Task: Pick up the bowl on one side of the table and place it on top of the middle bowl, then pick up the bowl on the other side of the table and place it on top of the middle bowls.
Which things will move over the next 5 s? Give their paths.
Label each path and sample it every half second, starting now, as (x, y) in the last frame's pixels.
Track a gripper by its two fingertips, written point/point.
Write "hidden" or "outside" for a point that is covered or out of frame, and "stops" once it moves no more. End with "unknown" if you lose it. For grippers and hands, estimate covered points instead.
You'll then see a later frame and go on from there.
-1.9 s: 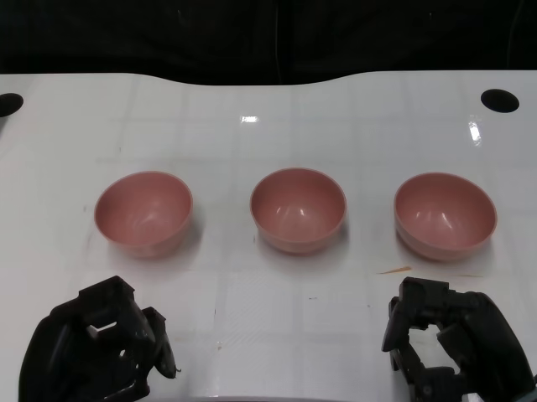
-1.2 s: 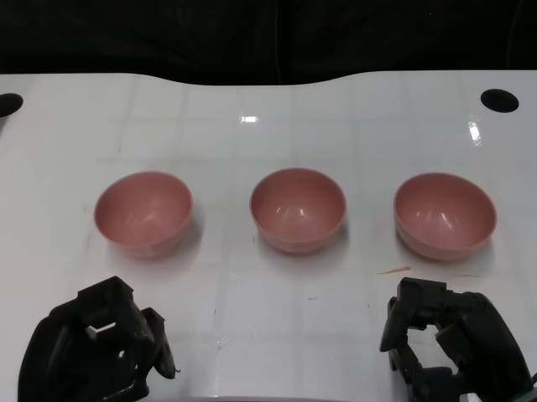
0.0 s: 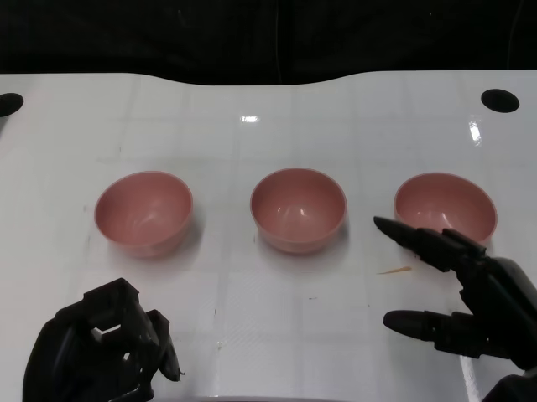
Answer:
pink bowl: (445, 216) (445, 216) (445, 216) (445, 216) (442, 211) (442, 207) (404, 139) (391, 127) (353, 115) (302, 137) (305, 185)
right gripper: (383, 319)/(374, 219) (410, 281)/(409, 179) (416, 271)/(410, 179) (419, 275)/(409, 197) (416, 261)/(409, 205) (415, 251)/(409, 214) (378, 193)/(376, 157) (368, 183)/(365, 146) (339, 173)/(331, 137) (300, 194)/(287, 158) (307, 234)/(289, 199)

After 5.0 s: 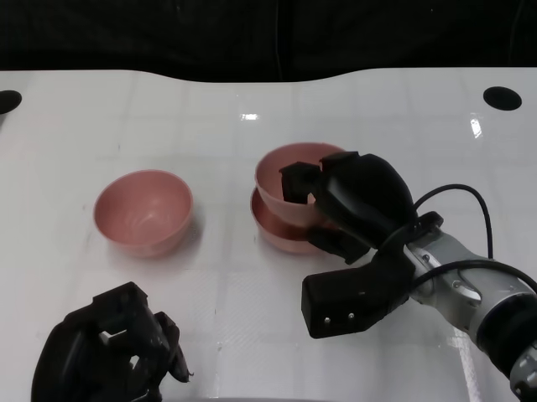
pink bowl: (305, 185) (300, 196) stops
left gripper: (173, 323)/(186, 380) (178, 323)/(192, 380) (179, 323)/(193, 379) (178, 322)/(191, 376) (177, 320)/(188, 366) (176, 317)/(184, 355) (187, 311)/(185, 246) (183, 285)/(181, 188) (173, 261)/(175, 173) (163, 262)/(168, 202) (165, 262)/(172, 222)
right gripper: (307, 234)/(289, 199) (300, 241)/(276, 200) (294, 240)/(267, 185) (295, 246)/(267, 181) (325, 284)/(300, 238) (355, 322)/(332, 294) (384, 322)/(362, 322) (397, 322)/(380, 323) (397, 322)/(381, 324) (395, 322)/(378, 325) (395, 324)/(378, 327)

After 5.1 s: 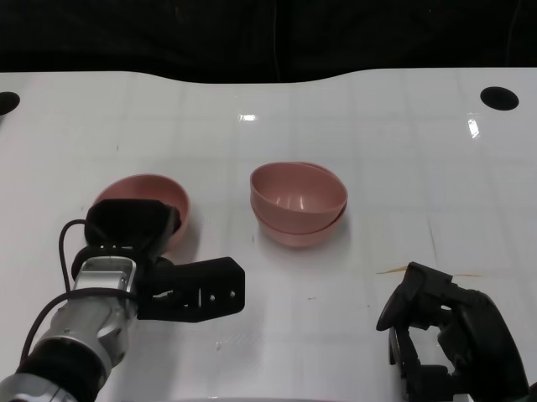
pink bowl: (141, 215) (152, 164) (216, 93) (283, 109) (303, 156) (303, 179) (303, 193) stops
left gripper: (169, 261)/(176, 223) (185, 211)/(188, 176) (240, 156)/(249, 118) (295, 171)/(307, 133) (307, 208)/(326, 166) (304, 231)/(331, 172) (301, 245)/(334, 166) (297, 245)/(331, 145) (251, 256)/(269, 168) (196, 275)/(211, 225) (160, 320)/(172, 307)
right gripper: (395, 325)/(378, 328) (394, 325)/(376, 328) (394, 325)/(376, 328) (390, 326)/(372, 329) (388, 326)/(371, 329) (387, 325)/(369, 328) (387, 325)/(368, 328) (387, 325)/(368, 328) (385, 328)/(367, 332) (383, 328)/(365, 332) (390, 327)/(373, 330)

